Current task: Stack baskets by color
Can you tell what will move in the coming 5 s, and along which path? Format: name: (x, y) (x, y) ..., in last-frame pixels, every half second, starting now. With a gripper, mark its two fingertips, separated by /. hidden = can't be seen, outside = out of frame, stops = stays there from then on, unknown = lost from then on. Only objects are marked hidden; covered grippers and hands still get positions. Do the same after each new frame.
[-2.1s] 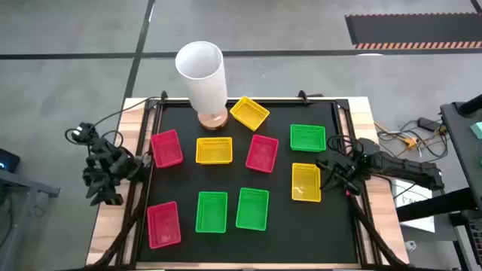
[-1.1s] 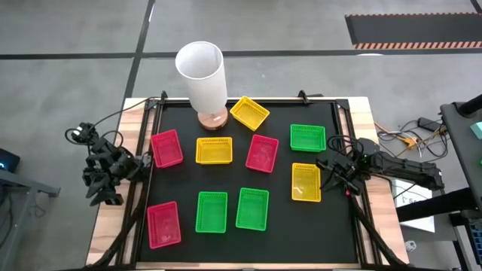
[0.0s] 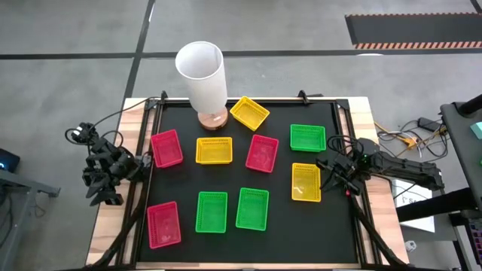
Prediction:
left gripper: (87, 198)/(90, 205) (97, 201)/(103, 207) (132, 203)/(140, 201) (190, 184)/(191, 173) (211, 197)/(209, 186) (215, 199)/(215, 188) (208, 181)/(206, 168) (205, 172)/(209, 156) (202, 165)/(203, 152) (199, 157)/(196, 148) (195, 157)/(191, 147)
right gripper: (319, 189)/(324, 192) (315, 178)/(319, 181) (308, 154)/(310, 157) (311, 150)/(312, 153) (310, 145)/(312, 149) (309, 142)/(309, 146) (300, 139)/(301, 145) (274, 143)/(275, 148) (255, 146)/(256, 152) (245, 142)/(247, 150) (236, 142)/(240, 151)

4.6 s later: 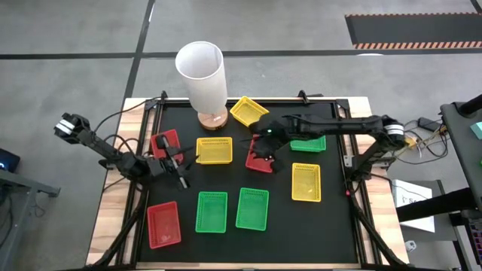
yellow plastic basket: (214, 151) (214, 151) (214, 151) (215, 148) (218, 145) (222, 139) (235, 123) (248, 106) (251, 106) (251, 109) (251, 112)
left gripper: (199, 156)/(194, 147) (193, 157)/(190, 147) (188, 158)/(186, 148) stops
right gripper: (242, 141)/(246, 150) (235, 143)/(238, 152) (227, 145)/(230, 154) (225, 145)/(228, 153) (227, 146)/(229, 151) (231, 143)/(232, 146) (244, 127)/(246, 130) (257, 111)/(259, 114) (259, 110)/(261, 113) (258, 112)/(261, 116) (258, 115)/(261, 119)

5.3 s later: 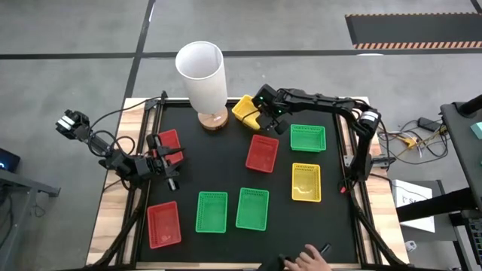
red plastic basket: (262, 153) (262, 153) (262, 153) (262, 153) (262, 153) (262, 153) (262, 153) (262, 153) (262, 153) (262, 153) (249, 153)
left gripper: (186, 158)/(185, 148) (186, 158)/(185, 148) (187, 160)/(186, 150) (190, 168)/(190, 155) (206, 182)/(205, 167) (236, 182)/(237, 160) (249, 174)/(251, 155) (256, 167)/(257, 153) (255, 165)/(256, 155) (254, 163)/(255, 158) (242, 163)/(243, 160)
right gripper: (257, 114)/(262, 121) (256, 117)/(261, 125) (254, 141)/(256, 150) (261, 156)/(262, 169) (266, 176)/(265, 184) (276, 173)/(277, 177) (283, 171)/(284, 174) (288, 170)/(289, 173) stops

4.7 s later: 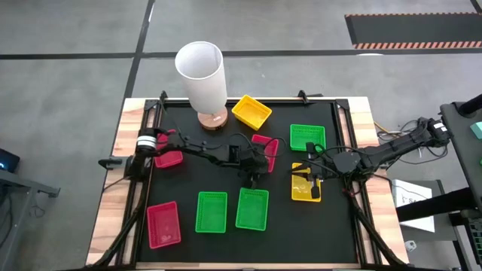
red plastic basket: (262, 153) (241, 153) (220, 154) (194, 152) (164, 145) (164, 145) (165, 147) (167, 149) stops
left gripper: (254, 162)/(255, 159) (234, 164)/(235, 161) (214, 167)/(215, 164) (191, 166)/(191, 163) (163, 160)/(163, 157) (163, 160)/(163, 157) (164, 162)/(164, 157) (177, 168)/(176, 159) (201, 176)/(199, 165) (217, 181)/(216, 171) (226, 174)/(225, 167)
right gripper: (288, 170)/(289, 173) (288, 170)/(289, 173) (288, 171)/(289, 174) (288, 171)/(289, 174) (288, 171)/(289, 174) (288, 171)/(289, 174) (288, 171)/(289, 174) (288, 171)/(289, 174) (288, 168)/(289, 171) (287, 165)/(288, 168) (276, 179)/(277, 184)

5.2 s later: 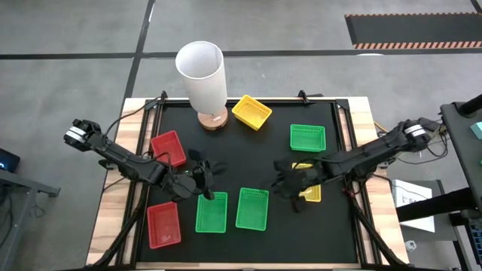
green plastic basket: (252, 209) (252, 209) (252, 209) (252, 206) (258, 189) (264, 169) (283, 154) (302, 138) (309, 132) (309, 134) (308, 136)
right gripper: (270, 184)/(272, 191) (261, 199)/(265, 208) (260, 204)/(267, 211) (261, 207)/(265, 210) (267, 191)/(269, 194) (273, 172)/(276, 174) (288, 159)/(290, 162) (303, 146)/(304, 149) (308, 142)/(309, 145) (307, 143)/(308, 147) (306, 144)/(307, 150)

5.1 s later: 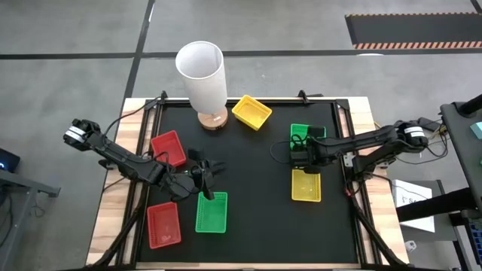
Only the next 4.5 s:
yellow plastic basket: (306, 182) (306, 182) (306, 182) (306, 182) (306, 182) (306, 182) (302, 179) (292, 173) (282, 154) (276, 133)
left gripper: (227, 168)/(225, 161) (227, 168)/(225, 161) (227, 168)/(225, 161) (227, 168)/(225, 161) (224, 165)/(222, 159) (219, 162)/(217, 156) (218, 160)/(216, 155) (216, 158)/(214, 154) stops
right gripper: (306, 144)/(307, 151) (304, 143)/(305, 153) (300, 148)/(303, 158) (297, 160)/(303, 168) (291, 172)/(298, 177) (290, 178)/(297, 180) (289, 180)/(293, 181) (280, 176)/(283, 177) (270, 159)/(273, 159) (264, 140)/(267, 141)

